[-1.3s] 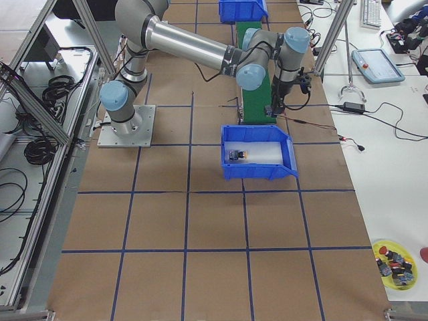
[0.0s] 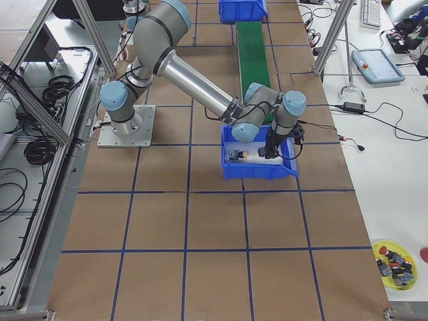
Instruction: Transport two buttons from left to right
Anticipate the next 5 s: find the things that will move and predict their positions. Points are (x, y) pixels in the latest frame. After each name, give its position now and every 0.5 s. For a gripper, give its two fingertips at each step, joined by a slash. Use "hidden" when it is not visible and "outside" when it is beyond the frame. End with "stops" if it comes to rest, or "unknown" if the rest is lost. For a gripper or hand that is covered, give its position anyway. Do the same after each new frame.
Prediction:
robot's right gripper: (267, 150)/(267, 158) (264, 152)/(265, 159) (262, 152)/(263, 159) (262, 149)/(264, 162) (268, 140)/(271, 157) (272, 111)/(274, 126) (257, 52)/(259, 64) (235, 43)/(236, 54) (231, 42)/(231, 55) (231, 42)/(231, 54) (230, 38)/(231, 51)

